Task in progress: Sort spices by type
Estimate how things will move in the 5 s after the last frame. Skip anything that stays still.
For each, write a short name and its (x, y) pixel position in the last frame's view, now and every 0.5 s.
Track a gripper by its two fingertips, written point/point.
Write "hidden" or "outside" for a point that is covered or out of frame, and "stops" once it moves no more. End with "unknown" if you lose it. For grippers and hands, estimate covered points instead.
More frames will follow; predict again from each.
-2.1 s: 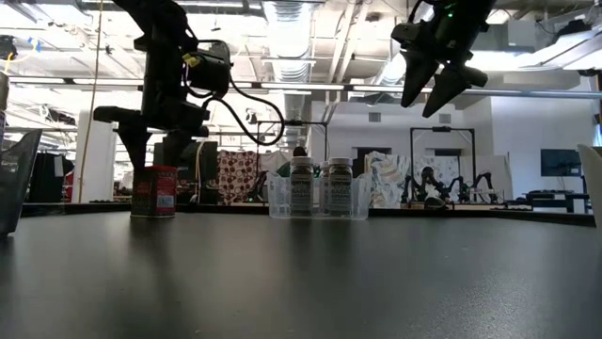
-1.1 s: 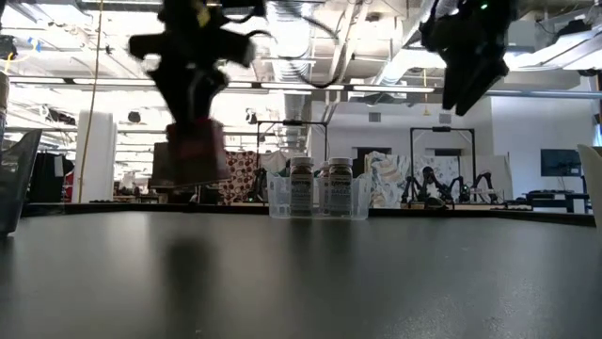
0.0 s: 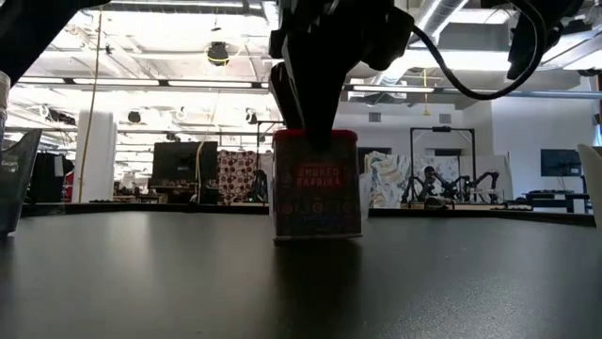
robot's left gripper: (295, 161)/(305, 155) (296, 159)/(307, 151) (294, 103)/(305, 74) (270, 16)/outside (263, 58)/(255, 45) (184, 75)/(154, 44) (159, 74)/(120, 30) (157, 79)/(115, 37) (157, 79)/(114, 39) (161, 80)/(122, 43) (162, 81)/(124, 44)
robot's right gripper: (506, 93)/(507, 105) (505, 92)/(506, 104) (497, 86)/(498, 101) (433, 88)/(421, 98) (365, 59)/(357, 78) (290, 80)/(299, 99) (280, 139)/(293, 149) (285, 141)/(300, 151) (304, 153)/(314, 158) (293, 170)/(304, 179) (316, 197)/(318, 200)

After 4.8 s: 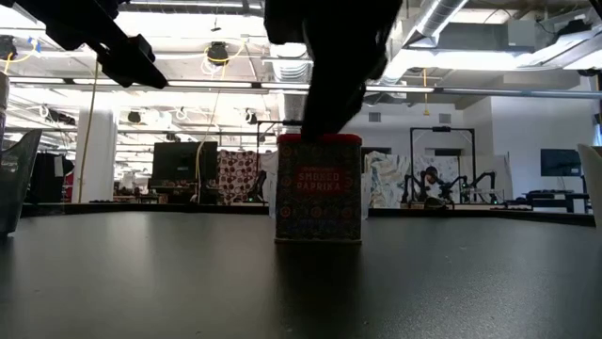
red smoked paprika tin: (319, 188) (321, 189) (328, 157) (340, 111) hidden hidden hidden hidden hidden hidden hidden
robot's right gripper: (299, 178)/(306, 184) (307, 192)/(310, 196) (304, 188)/(306, 191) (377, 53)/(373, 78) outside outside outside outside outside outside outside

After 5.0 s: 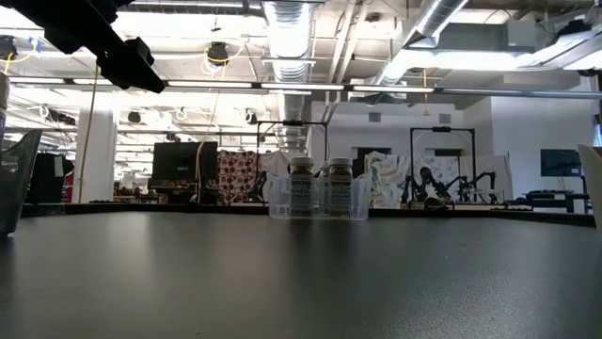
robot's left gripper: (159, 85)/(121, 50) (159, 85)/(121, 50) (159, 85)/(121, 50) (160, 85)/(121, 50) (160, 85)/(121, 50) (159, 86)/(120, 51) (157, 89)/(117, 56) (157, 89)/(118, 56) (158, 87)/(119, 53) (139, 55)/(82, 16) (130, 47)/(72, 15)
robot's right gripper: outside outside outside outside outside outside outside outside outside (438, 22)/(436, 35) (320, 120)/(329, 118)

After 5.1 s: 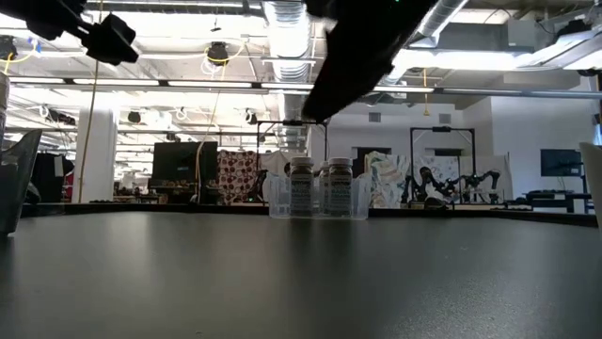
robot's left gripper: (131, 55)/(77, 26) (167, 71)/(122, 47) (179, 93)/(151, 72) (166, 98)/(143, 78) (159, 102)/(134, 83) (158, 108)/(134, 90) stops
robot's right gripper: (299, 141)/(309, 141) (318, 142)/(320, 148) (383, 142)/(380, 150) (396, 137)/(391, 146) (396, 139)/(391, 148) (406, 151)/(400, 159) (418, 142)/(408, 152) (427, 169)/(416, 180) (455, 153)/(440, 169) (487, 128)/(462, 146) (487, 96)/(464, 116)

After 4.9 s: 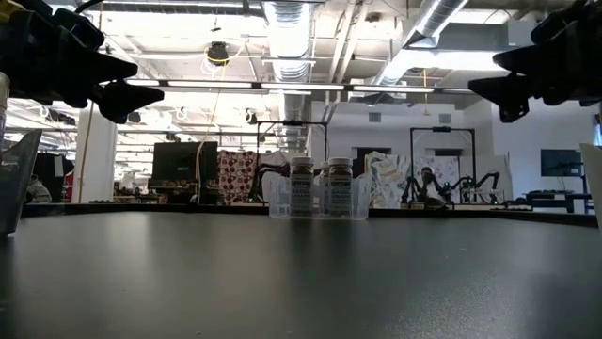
robot's right gripper: (486, 95)/(462, 115) (486, 102)/(464, 120) (482, 129)/(461, 144) (480, 147)/(460, 159) (480, 158)/(461, 169) stops

